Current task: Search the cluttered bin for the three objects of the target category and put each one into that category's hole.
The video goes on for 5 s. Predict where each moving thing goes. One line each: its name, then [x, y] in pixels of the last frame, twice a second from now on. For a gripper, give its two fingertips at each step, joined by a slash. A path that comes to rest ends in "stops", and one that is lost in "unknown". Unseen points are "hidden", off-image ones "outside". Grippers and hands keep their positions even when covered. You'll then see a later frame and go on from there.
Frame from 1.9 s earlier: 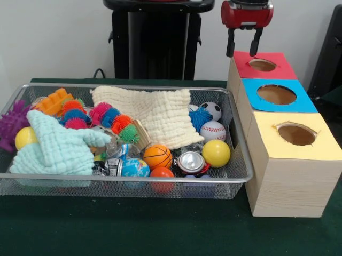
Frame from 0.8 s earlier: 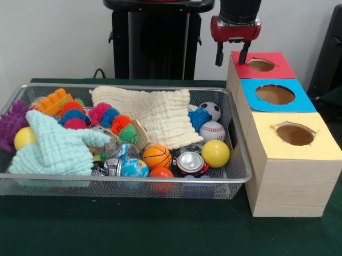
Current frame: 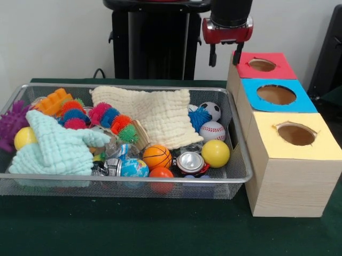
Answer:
gripper: [228, 64]/[211, 66] [217, 61]/[199, 62] [196, 80]/[177, 80] [180, 100]/[161, 100] [162, 108]/[143, 107] [140, 114]/[119, 112] [122, 126]/[100, 123] [126, 142]/[106, 140] [132, 153]/[112, 151] [136, 152]/[117, 149] [135, 149]/[116, 146]

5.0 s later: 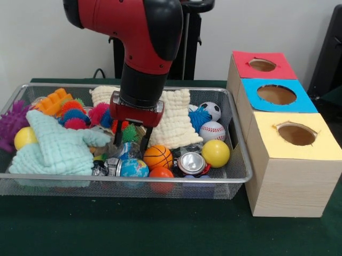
crushed clear plastic bottle: [128, 151] [127, 153] [125, 156] [127, 156] [129, 152] [130, 140] [137, 121] [159, 101] [190, 83] [218, 72] [245, 67]
gripper: [135, 149]/[116, 146] [134, 155]/[115, 151] [126, 166]/[108, 162] [117, 162]/[117, 162] [121, 157]/[121, 157] [118, 144]/[118, 144] [126, 125]/[126, 125] [148, 102]/[148, 102] [179, 86]/[179, 86] [206, 77]/[206, 77] [233, 75]/[233, 75]

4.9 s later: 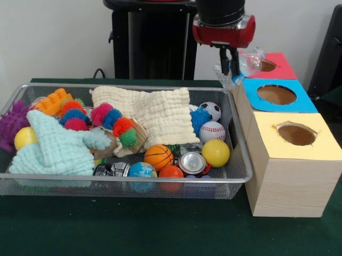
crushed clear plastic bottle: [239, 68] [268, 63] [294, 58] [312, 58] [310, 62] [302, 64] [297, 65] [297, 68] [301, 73] [304, 79] [301, 80]
gripper: [227, 75]/[227, 75] [255, 71]/[255, 71] [284, 63]/[284, 63] [300, 64]/[300, 64] [298, 72]/[298, 72] [290, 73]/[290, 73] [286, 74]/[286, 74] [284, 78]/[284, 78] [290, 83]/[290, 83] [294, 91]/[294, 91] [291, 92]/[291, 92]

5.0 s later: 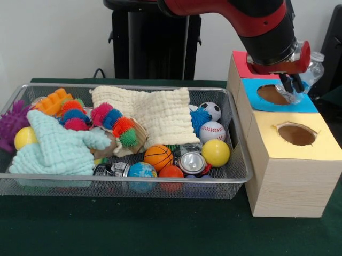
crushed clear plastic bottle: [300, 80] [289, 81] [284, 80] [282, 77] [279, 73] [280, 70] [285, 67] [286, 69] [284, 77] hidden hidden
gripper: [291, 92]/[291, 92] [280, 94]/[280, 94] [274, 93]/[274, 93] [272, 89]/[272, 89] [279, 83]/[266, 83] [285, 79]/[267, 79] [292, 76]/[273, 76] [294, 78]/[275, 78] [295, 88]/[275, 88] [295, 104]/[274, 105] [284, 115]/[262, 118]

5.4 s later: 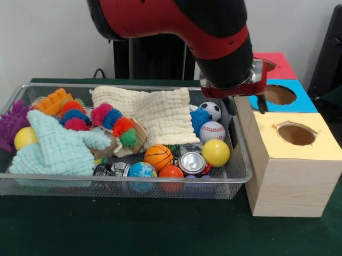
cream cloth: [149, 114] [149, 114] [149, 114] [149, 114] [149, 113] [146, 113] [144, 113] [141, 111] [131, 109] [117, 109] [98, 111]
green spiky rubber ball: [169, 137] [169, 137] [169, 137] [169, 137] [169, 137] [168, 137] [167, 137] [164, 136] [150, 131] [131, 126] [108, 129]
multicoloured spiky caterpillar toy: [116, 123] [116, 123] [116, 123] [116, 123] [116, 123] [116, 123] [116, 123] [115, 124] [108, 127] [98, 134] [92, 139]
wooden block: [135, 136] [135, 136] [135, 136] [135, 136] [135, 136] [135, 136] [135, 136] [134, 135] [127, 134] [117, 142] [114, 150]
silver can: hidden hidden hidden hidden hidden hidden [176, 105] [173, 107] [167, 114] [156, 130] [150, 139]
gripper: [258, 114]/[236, 116] [221, 103]/[199, 104] [195, 111]/[173, 111] [177, 127]/[156, 125] [166, 119]/[148, 117] [161, 119]/[145, 116] [153, 118]/[153, 118] [147, 106]/[147, 106] [125, 93]/[125, 93] [95, 91]/[95, 91] [70, 87]/[70, 87]

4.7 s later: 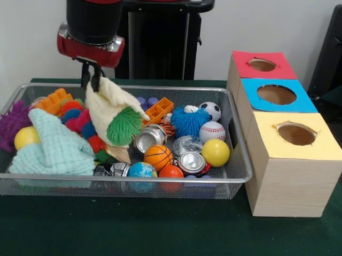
cream cloth: [110, 109] [89, 112] [126, 131] [137, 136] [137, 136] [137, 136] [137, 136] [137, 136] [139, 136] [139, 136] [137, 122]
green spiky rubber ball: [123, 126] [98, 131] hidden hidden hidden hidden hidden hidden hidden hidden [136, 135]
multicoloured spiky caterpillar toy: [94, 137] [90, 140] [96, 144] [97, 145] stops
wooden block: [116, 150] [112, 150] hidden hidden hidden hidden hidden hidden hidden [123, 155] [123, 155]
gripper: [85, 90]/[85, 90] [58, 86]/[53, 84] [61, 82]/[39, 75] [93, 80]/[72, 75] [116, 92]/[96, 87] [129, 115]/[108, 110] [130, 141]/[109, 136] [138, 148]/[119, 144] [147, 151]/[128, 146] [133, 149]/[133, 149] [132, 130]/[132, 130]

